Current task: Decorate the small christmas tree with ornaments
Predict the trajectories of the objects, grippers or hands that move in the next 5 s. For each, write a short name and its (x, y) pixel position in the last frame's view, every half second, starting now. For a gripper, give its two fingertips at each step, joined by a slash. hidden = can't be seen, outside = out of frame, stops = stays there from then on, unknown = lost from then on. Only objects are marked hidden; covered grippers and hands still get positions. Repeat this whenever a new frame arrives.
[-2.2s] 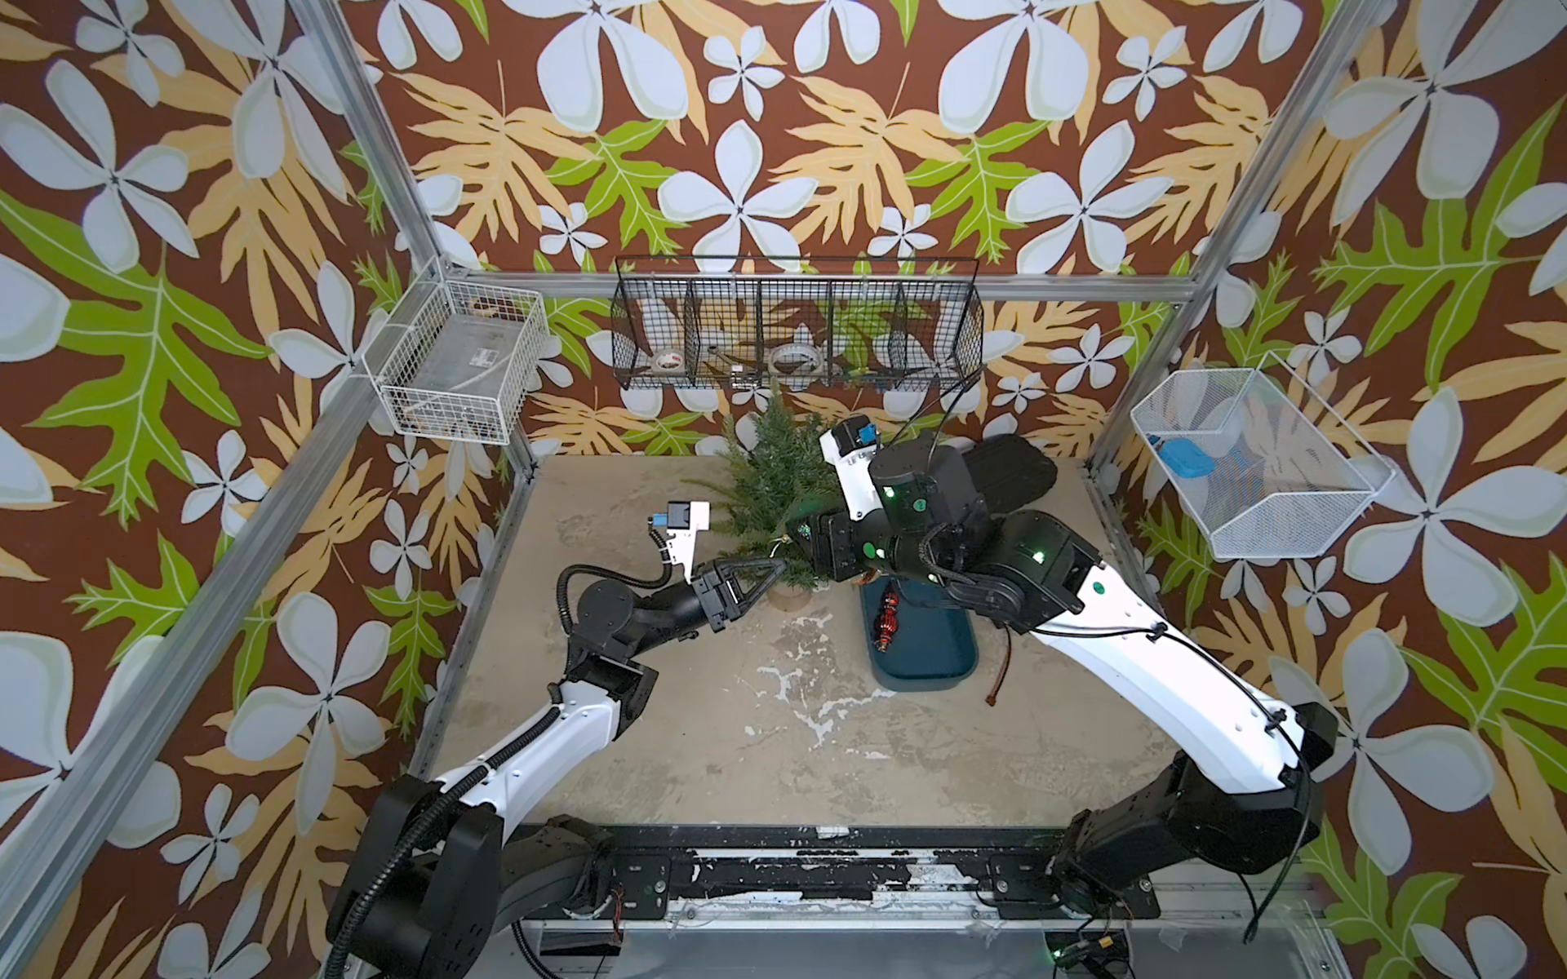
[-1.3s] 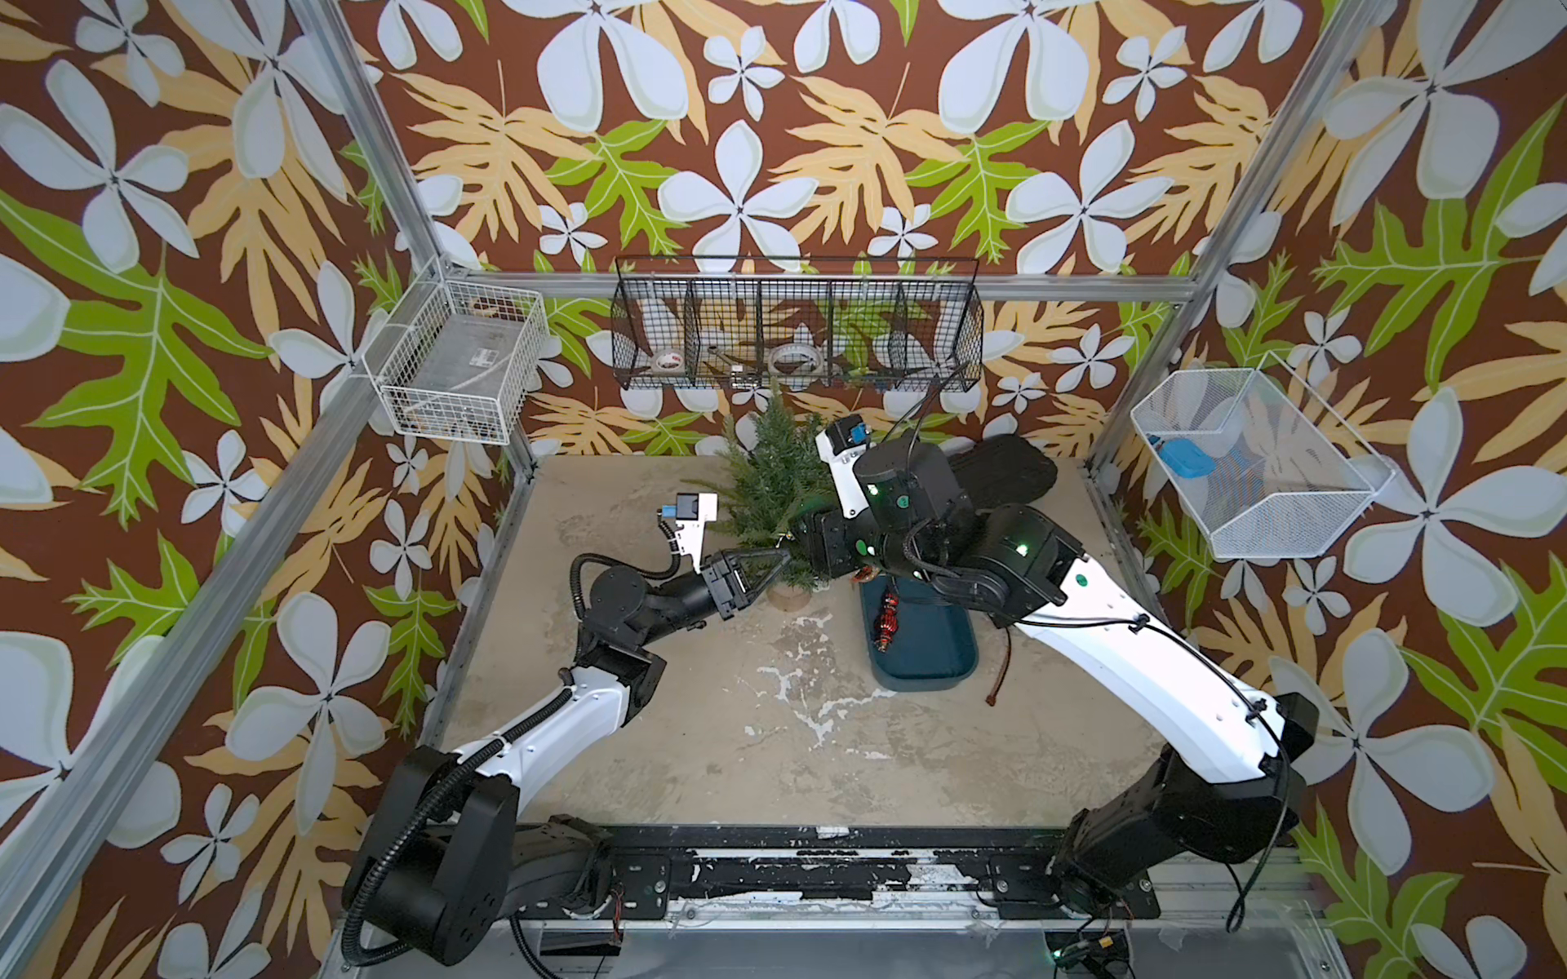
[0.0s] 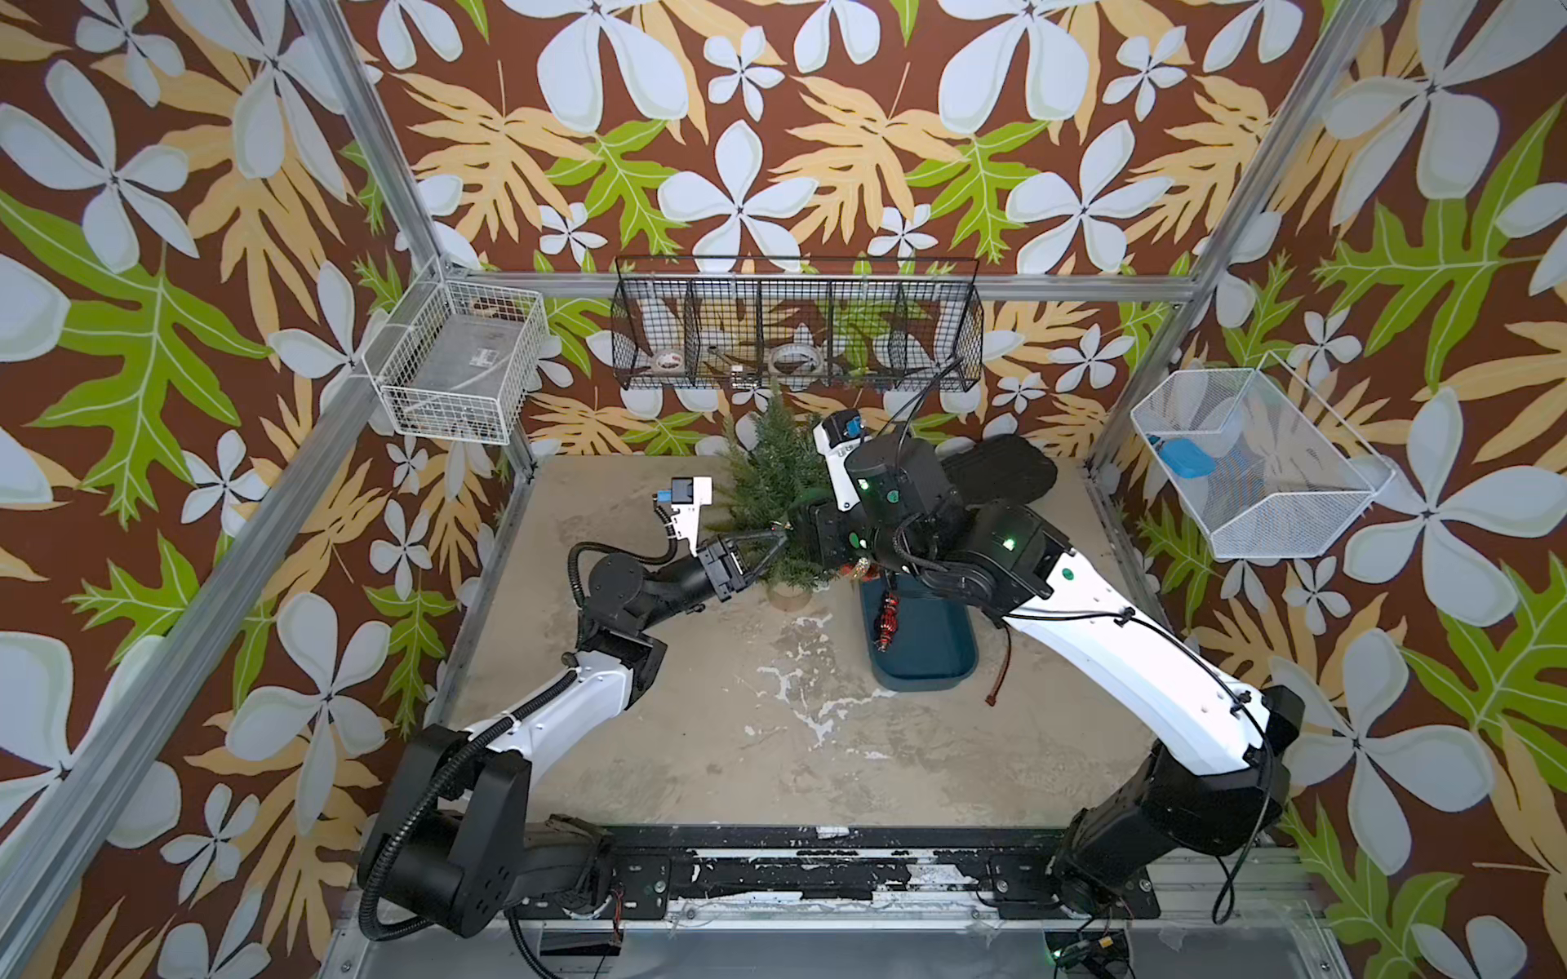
green glitter ball ornament: (808, 526) (810, 524) (813, 526) (790, 543) (783, 563) (786, 578) stops
robot's left gripper: (785, 534)/(785, 534) (788, 533)/(788, 533) (790, 539)/(790, 539) (791, 536)/(792, 536) (786, 538)/(789, 539) (773, 542)/(781, 544) (747, 545)/(764, 551) (723, 590)/(745, 595) (711, 626)/(734, 627) stops
robot's right gripper: (792, 514)/(832, 502) (797, 508)/(839, 497) (800, 510)/(852, 497) (805, 507)/(858, 495) (812, 506)/(864, 494) (828, 506)/(879, 495) (895, 539)/(946, 528) (959, 590)/(1003, 593) (901, 605)/(940, 609) (880, 604)/(914, 608) (885, 607)/(903, 610)

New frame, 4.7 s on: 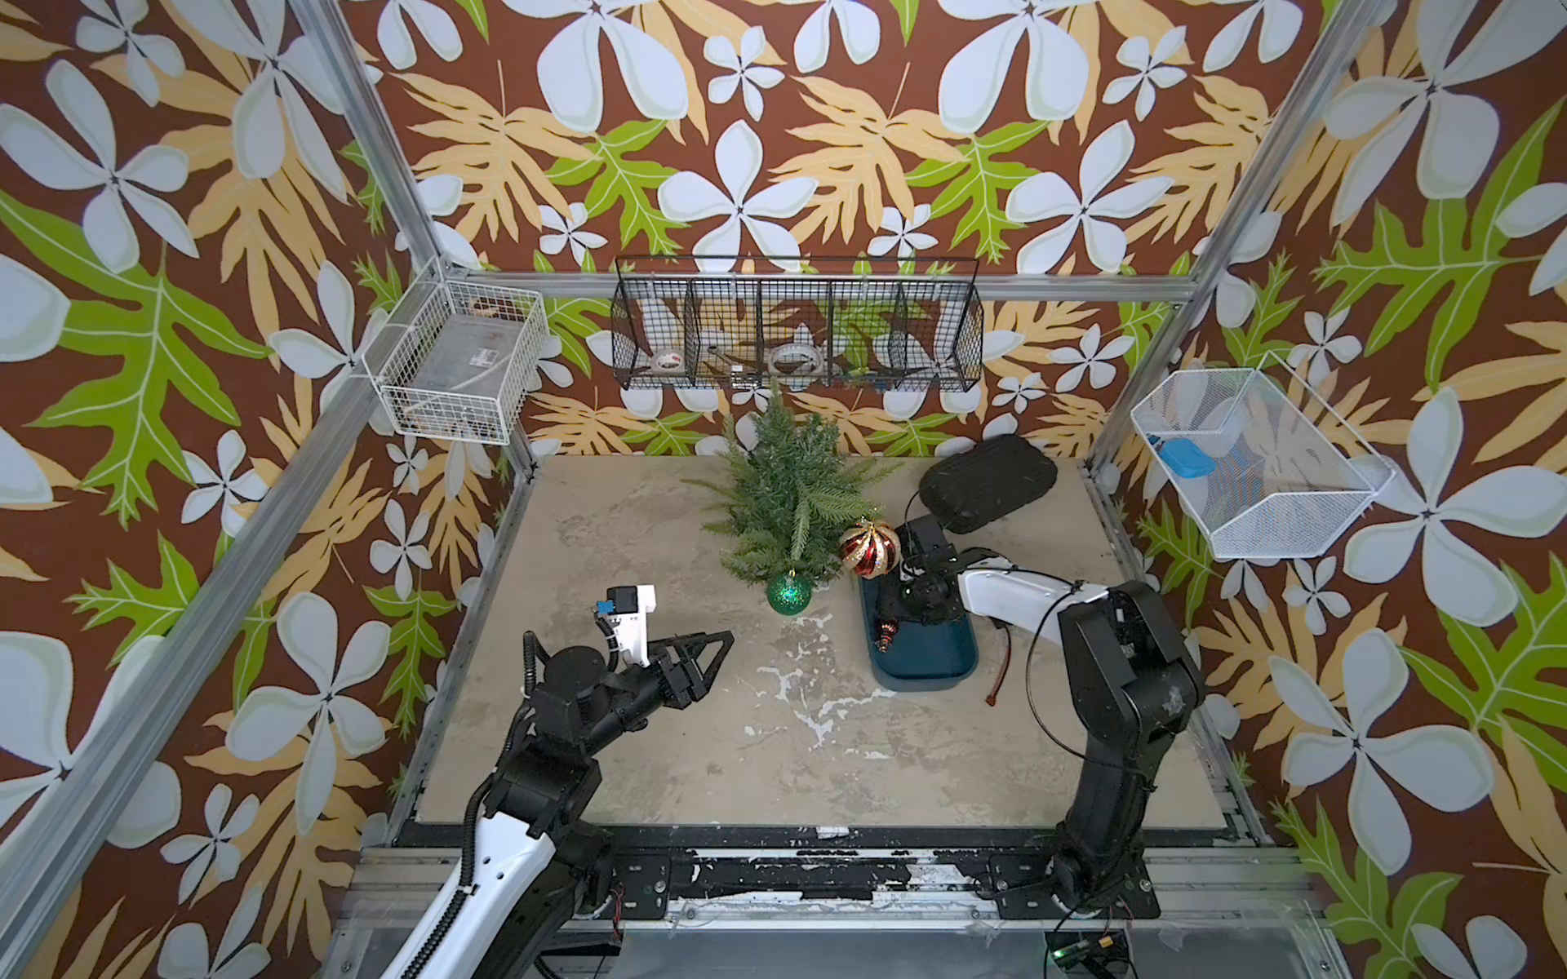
red pointed finial ornament: (886, 612) (899, 606) (942, 552) (909, 591) (906, 605) (910, 611) (911, 614) (911, 608) (913, 597) (936, 562) (954, 494)
robot's left gripper: (707, 636)/(731, 637) (708, 636)/(731, 636) (718, 615)/(739, 617) (789, 584)/(807, 597) (782, 584)/(802, 597) (762, 601)/(785, 613) (751, 606)/(776, 619) (749, 609)/(776, 621) (748, 610)/(773, 621) (756, 610)/(781, 621) (803, 594)/(820, 608)
robot's right gripper: (879, 606)/(908, 610) (886, 598)/(904, 601) (928, 543)/(948, 547) (947, 489)/(966, 493) (943, 573)/(978, 582) (909, 587)/(947, 607) (909, 611)/(945, 621) (900, 626)/(931, 630) (906, 624)/(923, 626) (921, 588)/(940, 592) (946, 504)/(960, 510)

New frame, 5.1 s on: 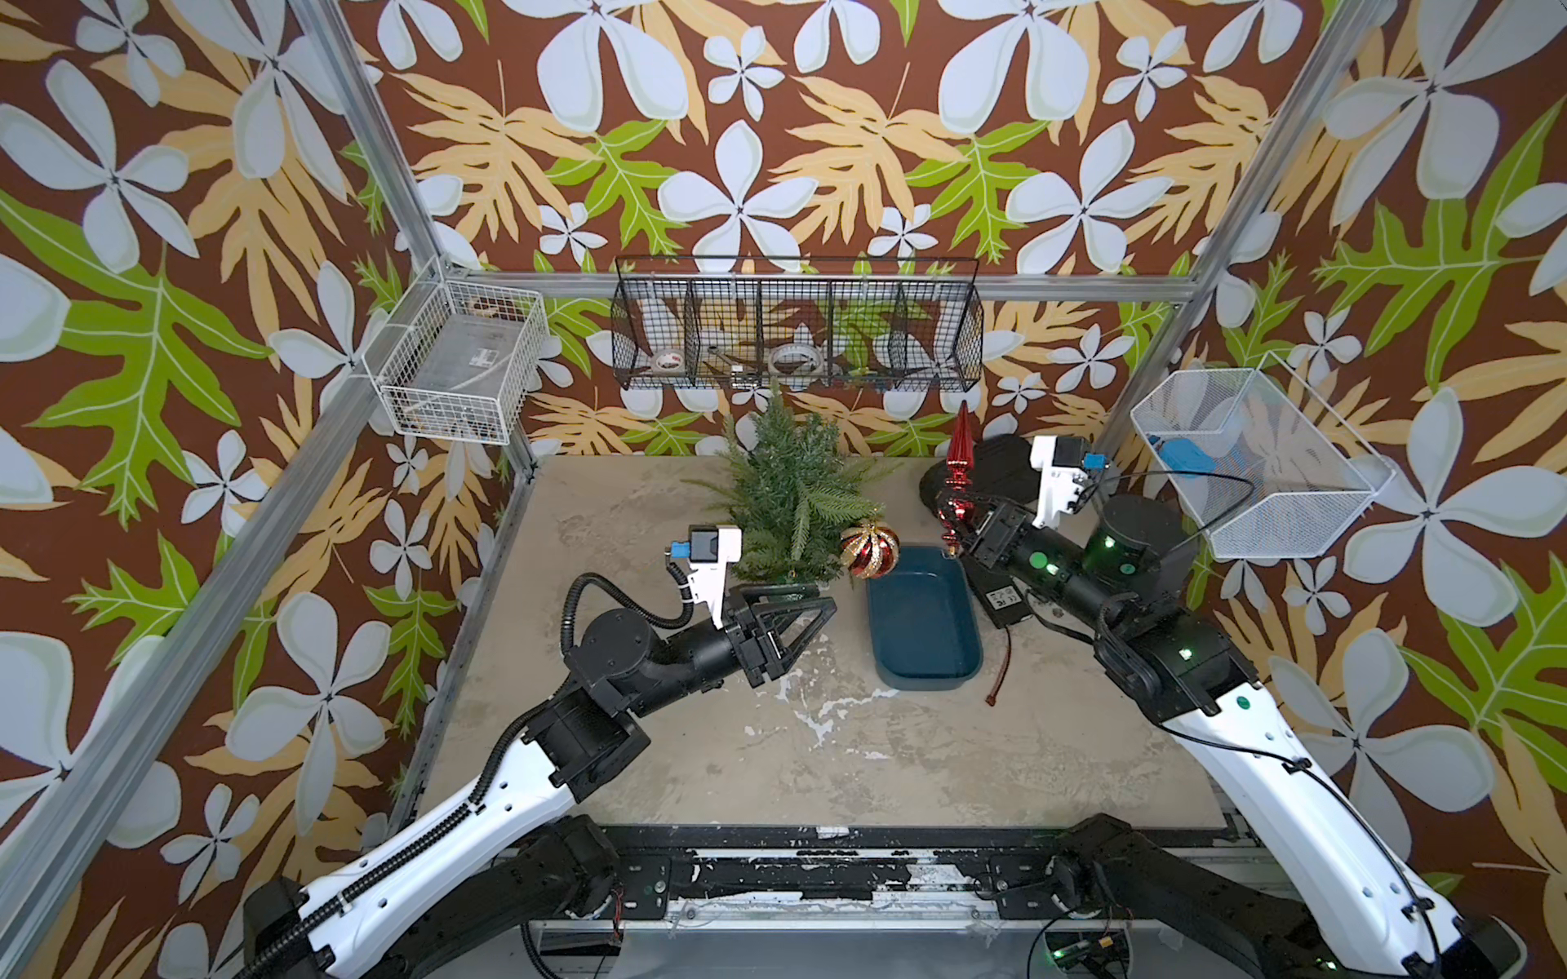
red pointed finial ornament: (957, 480) (935, 467) (939, 467) (945, 469) (958, 473) (970, 479) (944, 460) (910, 441) (896, 440) stops
robot's left gripper: (817, 589)/(833, 603) (900, 554)/(918, 565) (924, 552)/(938, 557) (930, 555)/(932, 556) (919, 552)/(921, 552) (904, 561)/(911, 565) (752, 563)/(771, 566) (735, 591)/(756, 592) stops
robot's right gripper: (940, 495)/(952, 499) (918, 484)/(928, 486) (921, 489)/(931, 490) (925, 491)/(935, 492) (949, 503)/(959, 505) (954, 496)/(965, 500) (927, 468)/(940, 472) (887, 453)/(902, 457) (877, 450)/(891, 454) stops

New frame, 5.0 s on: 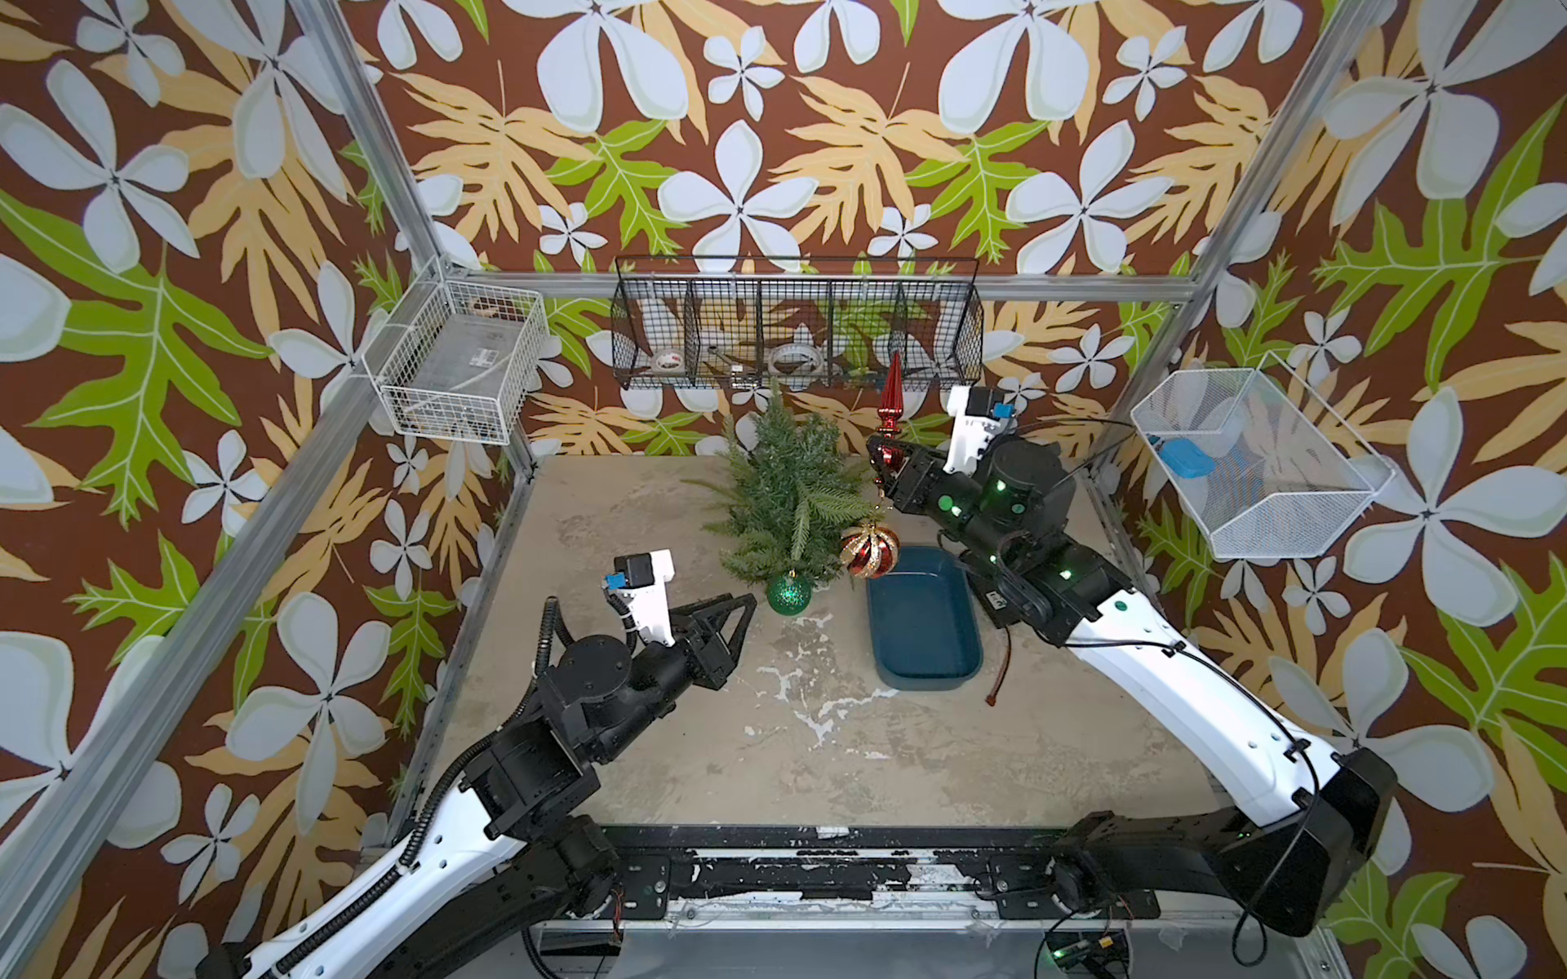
red pointed finial ornament: (889, 436) (879, 433) (871, 433) (879, 445) (879, 454) (864, 466) (854, 474) (856, 477) (856, 480) (851, 485) (845, 496)
red and gold striped ball ornament: (869, 548) (869, 548) (873, 547) (879, 551) (879, 553) (878, 552) (875, 549) (874, 548) (869, 551) (855, 558) (836, 567)
robot's right gripper: (870, 442)/(886, 446) (860, 439)/(875, 443) (856, 439)/(871, 443) (867, 452)/(883, 459) (862, 462)/(880, 471) (856, 464)/(877, 475) (866, 452)/(890, 463) (903, 465)/(928, 469) (900, 525)/(932, 520) (870, 507)/(898, 492) (845, 505)/(873, 484)

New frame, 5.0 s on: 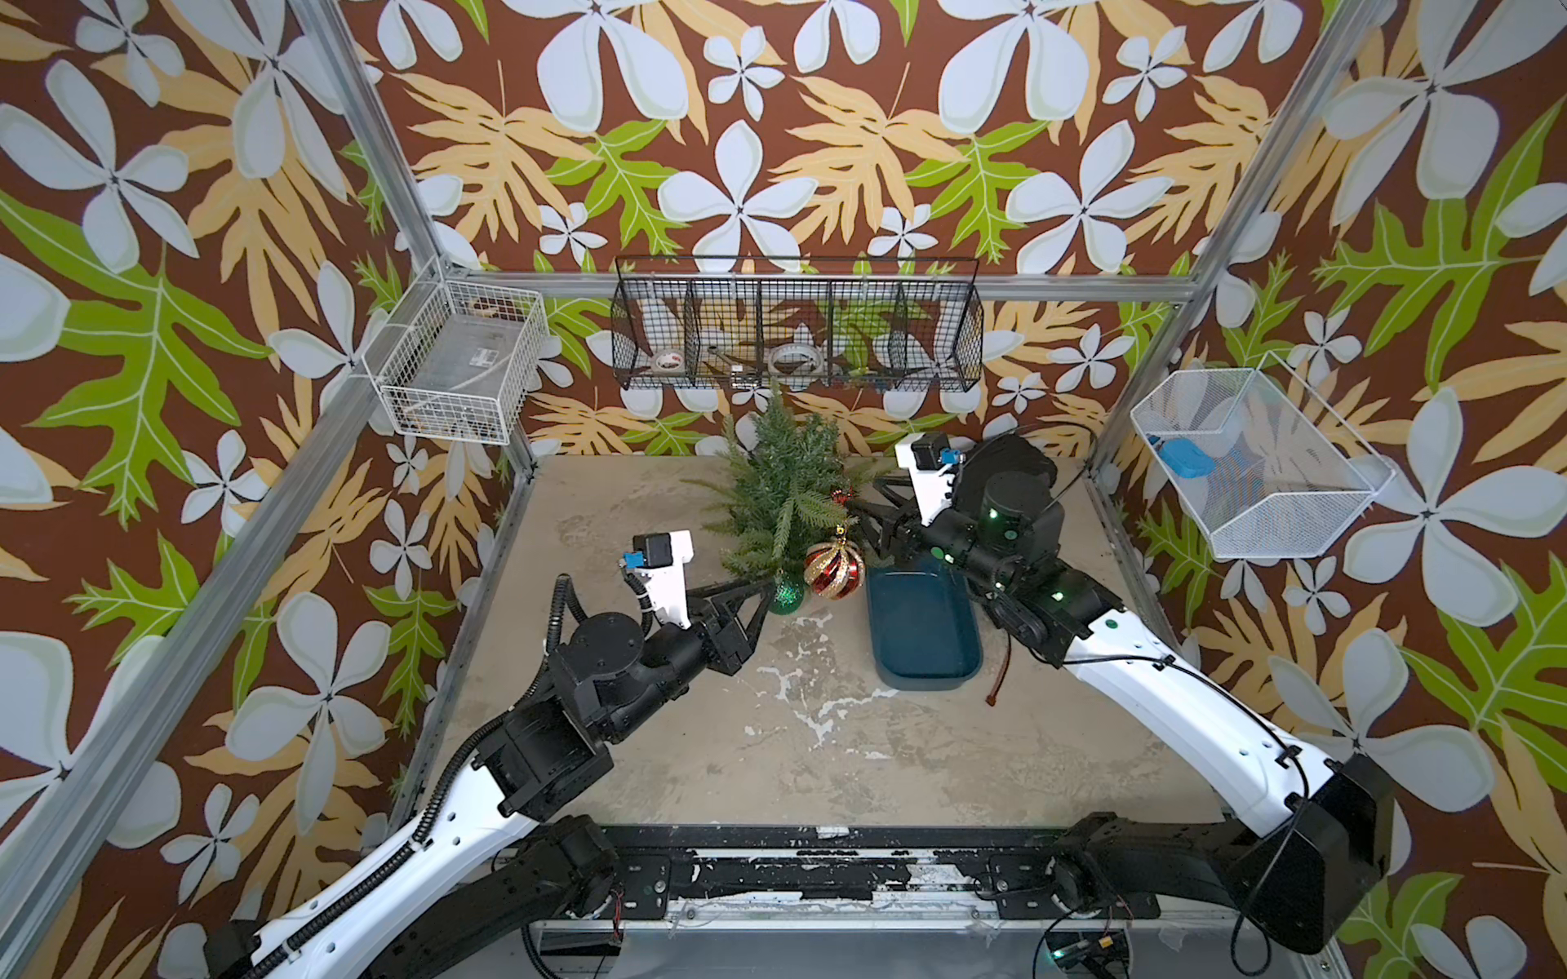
red and gold striped ball ornament: (835, 568) (840, 564) (845, 562) (843, 564) (841, 564) (855, 567) (874, 568) (870, 564) (864, 564) stops
robot's left gripper: (750, 583)/(774, 585) (747, 583)/(771, 586) (746, 583)/(769, 586) (743, 582)/(767, 585) (741, 583)/(765, 586) (739, 585)/(762, 589) (740, 586)/(764, 590) (740, 586)/(764, 590) (744, 577)/(771, 581) (765, 545)/(795, 549) (756, 553)/(785, 557)
robot's right gripper: (845, 505)/(872, 483) (840, 491)/(867, 471) (832, 457)/(858, 445) (835, 469)/(861, 457) (819, 480)/(851, 465) (840, 481)/(875, 466) (862, 482)/(899, 467) (856, 479)/(892, 468) (895, 468)/(930, 463) (890, 491)/(907, 500) (859, 471)/(864, 489)

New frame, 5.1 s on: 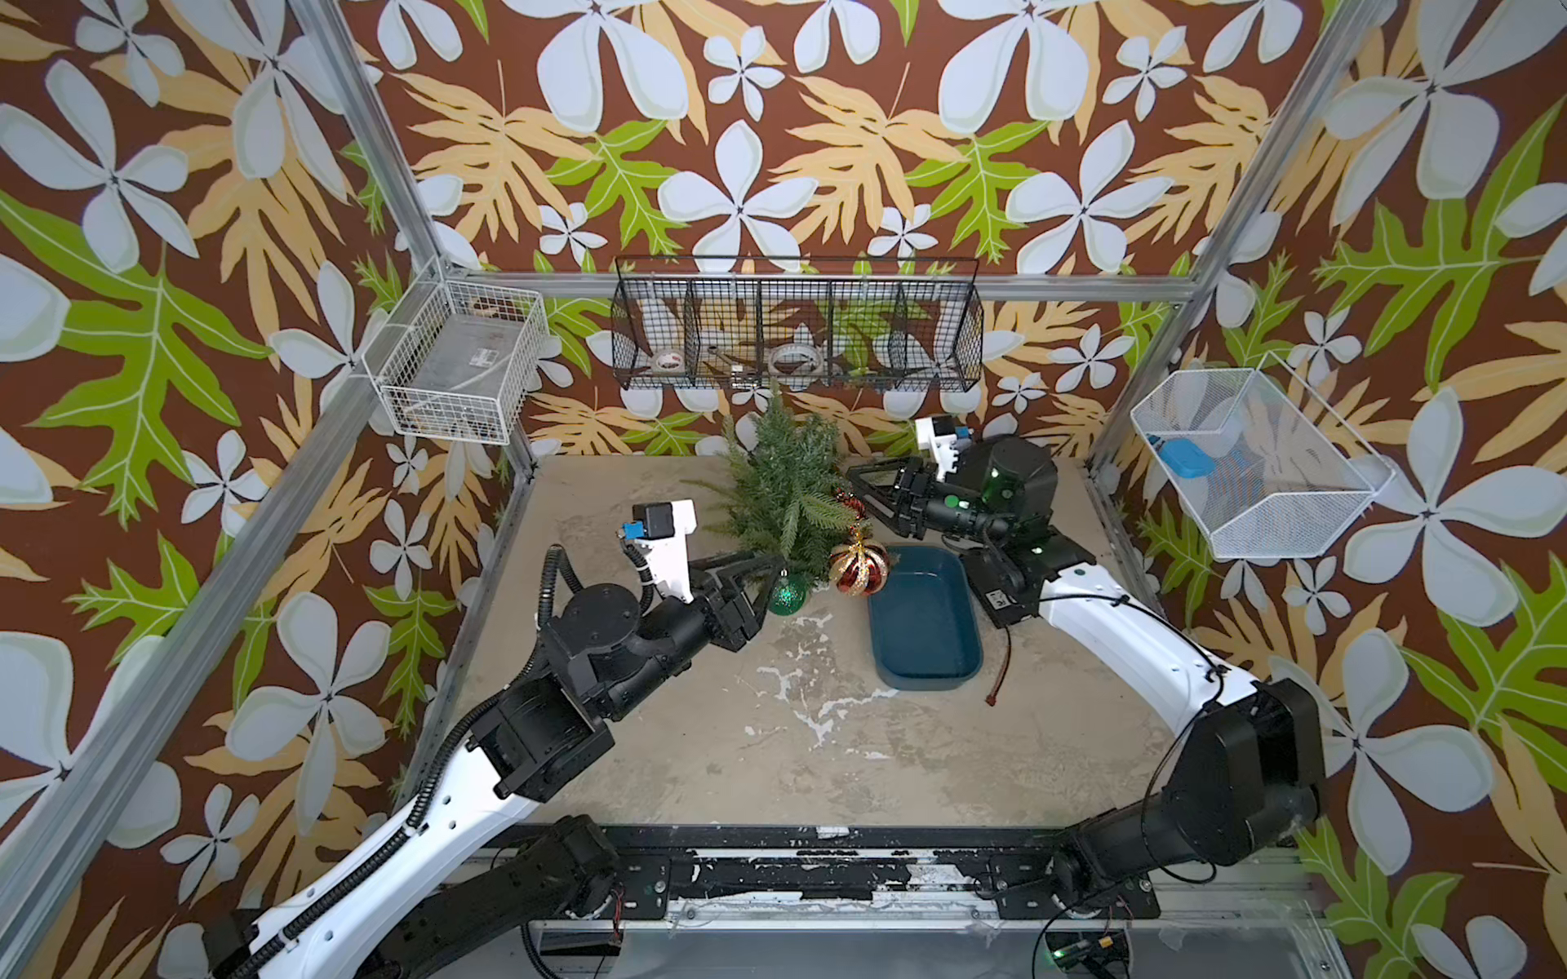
red pointed finial ornament: (852, 499) (852, 499) (852, 494) (859, 499) (859, 498) (859, 496) (866, 497) (889, 511) (901, 524) (890, 527) (872, 531)
robot's left gripper: (754, 554)/(782, 558) (743, 559)/(771, 563) (739, 562)/(767, 567) (734, 564)/(762, 570) (733, 566)/(761, 572) (727, 566)/(755, 572) (725, 567)/(753, 573) (723, 570)/(750, 576) (724, 571)/(751, 577) (724, 571)/(752, 577) (689, 581)/(739, 585)
robot's right gripper: (848, 473)/(854, 492) (829, 483)/(836, 499) (844, 474)/(849, 487) (896, 473)/(900, 489) (893, 465)/(904, 483) (843, 477)/(856, 497) (842, 476)/(847, 490) (890, 489)/(894, 503) (903, 507)/(906, 532) (925, 503)/(927, 535) (981, 534)/(1015, 556)

